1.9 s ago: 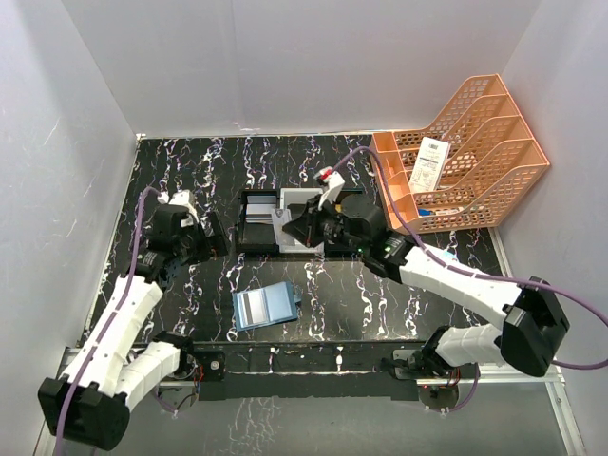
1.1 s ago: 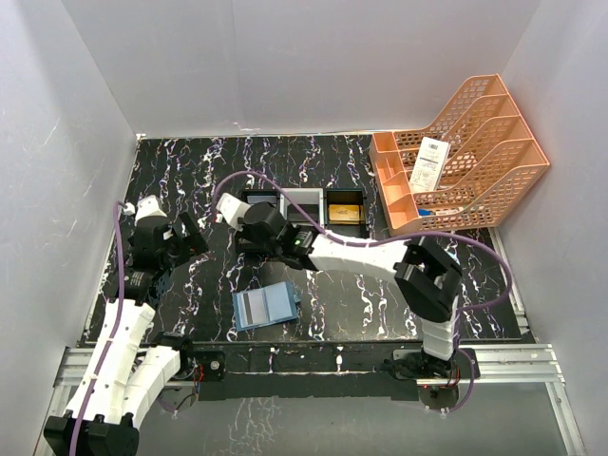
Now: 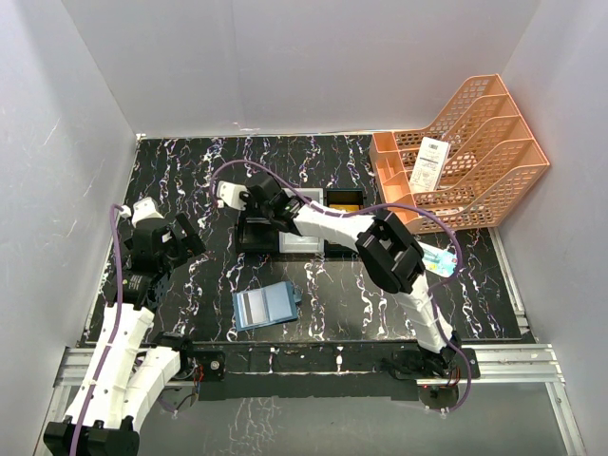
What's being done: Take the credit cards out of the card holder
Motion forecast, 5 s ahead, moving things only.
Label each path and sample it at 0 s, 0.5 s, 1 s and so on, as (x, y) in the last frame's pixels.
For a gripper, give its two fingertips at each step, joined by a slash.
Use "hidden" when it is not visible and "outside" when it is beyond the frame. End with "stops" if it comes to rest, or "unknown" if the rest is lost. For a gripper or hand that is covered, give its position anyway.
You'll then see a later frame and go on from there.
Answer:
robot's left gripper: (166, 254)/(197, 238) (166, 254)/(197, 238) (164, 253)/(194, 237) (164, 253)/(195, 237) (165, 254)/(196, 238) (173, 253)/(203, 239) (195, 257)/(221, 246) (220, 285)/(238, 269) (230, 292)/(244, 280) (245, 305)/(252, 300) (250, 304)/(253, 302)
robot's right gripper: (256, 198)/(256, 198) (260, 201)/(260, 201) (263, 205)/(263, 202) (259, 213)/(261, 199) (249, 206)/(258, 190) (261, 250)/(272, 248) (260, 293)/(269, 293) (257, 302)/(264, 303) (259, 303)/(264, 304) stops

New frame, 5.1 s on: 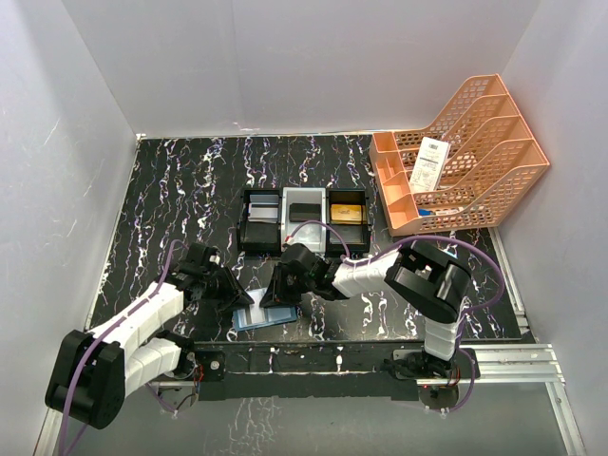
silver card with dark stripe: (255, 307) (255, 307) (257, 306) (261, 305) (265, 305) (269, 305) (275, 304) stops
robot's left gripper: (250, 304)/(253, 302) (244, 303)/(248, 300) (246, 302)/(248, 301) (250, 302)/(251, 301) (252, 302)/(252, 301) (252, 302)/(253, 302) (253, 303)/(253, 302) (248, 298)/(256, 292) (269, 303)/(272, 301) (266, 306)/(268, 305) (266, 306)/(267, 306)
robot's right gripper: (261, 305)/(263, 306) (261, 305)/(264, 306) (263, 305)/(263, 306) (270, 303)/(270, 303) (275, 302)/(275, 302) (277, 302)/(277, 302) (285, 300)/(285, 300) (285, 300)/(285, 300) (285, 300)/(285, 300) (281, 301)/(283, 301) (279, 302)/(279, 302)

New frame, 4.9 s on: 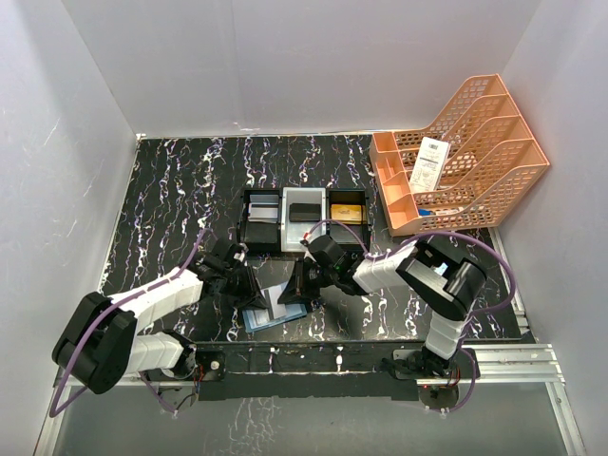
silver card with dark stripe: (275, 303) (276, 303) (276, 303) (276, 303) (277, 303) (280, 299) (283, 296) (283, 293) (282, 285) (284, 265) (290, 248)
robot's left gripper: (266, 306)/(267, 306) (266, 306)/(267, 305) (266, 306)/(267, 306) (266, 306)/(267, 306) (266, 306)/(267, 306) (266, 306)/(267, 306) (261, 306)/(263, 305) (256, 302)/(263, 299) (238, 276)/(261, 270) (216, 266)/(248, 261) (186, 257)/(216, 244)
robot's right gripper: (279, 302)/(279, 302) (281, 301)/(283, 302) (277, 299)/(281, 300) (276, 303)/(279, 304) (278, 302)/(278, 302) (280, 299)/(280, 299) (283, 293)/(283, 293) (284, 294)/(284, 294) (279, 284)/(279, 284) (285, 263)/(285, 263) (293, 249)/(293, 249)

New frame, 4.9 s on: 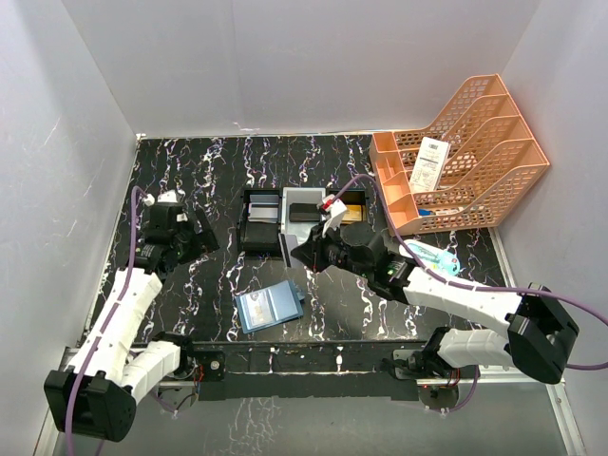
silver card with dark stripe: (290, 250) (289, 239) (278, 225) hidden hidden hidden hidden hidden hidden hidden hidden
robot's left gripper: (187, 256)/(217, 243) (185, 253)/(215, 240) (182, 252)/(212, 239) (173, 255)/(203, 239) (164, 260)/(194, 242) stops
robot's right gripper: (292, 251)/(292, 251) (292, 241)/(292, 241) (279, 217)/(279, 217) (258, 206)/(258, 206) (260, 212)/(260, 212) (262, 204)/(262, 204) (263, 206)/(263, 206) (263, 206)/(263, 206) (263, 207)/(264, 205) (262, 213)/(265, 200) (262, 215)/(267, 196)

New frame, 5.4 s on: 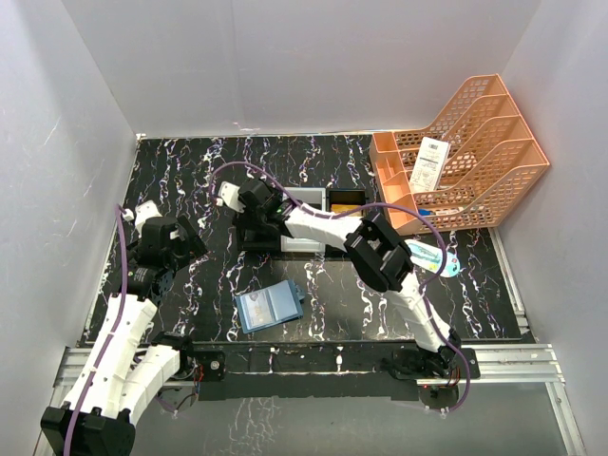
robot's left gripper: (167, 261)/(197, 243) (167, 261)/(197, 244) (167, 261)/(197, 244) (167, 261)/(197, 244) (167, 262)/(197, 244) (167, 262)/(197, 244) (167, 262)/(197, 244) (168, 262)/(198, 244) (200, 281)/(222, 258) (210, 304)/(229, 278) (216, 305)/(233, 280)
robot's right gripper: (256, 216)/(265, 194) (254, 193)/(281, 173) (267, 244)/(290, 232) (254, 311)/(275, 303) (247, 305)/(267, 298) (246, 305)/(267, 297) (248, 306)/(264, 299) (251, 304)/(263, 300) (245, 306)/(266, 298) (248, 306)/(266, 299) (249, 303)/(265, 298)

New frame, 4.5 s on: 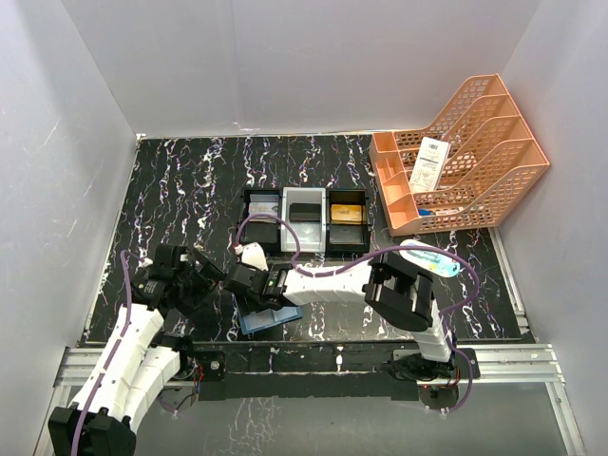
robot's left gripper: (210, 304)/(229, 278) (216, 305)/(234, 280) (225, 304)/(240, 283) (212, 305)/(227, 281) (214, 304)/(230, 280) (234, 301)/(244, 286) (231, 302)/(243, 285) (211, 303)/(224, 280) (212, 304)/(225, 281) (225, 299)/(237, 279) (237, 298)/(242, 290)
robot's right gripper: (248, 306)/(266, 299) (250, 303)/(265, 298) (246, 302)/(265, 298) (244, 302)/(265, 296) (248, 300)/(265, 295) (250, 297)/(265, 294) (248, 294)/(266, 291) (243, 298)/(264, 291) (247, 298)/(264, 292) stops

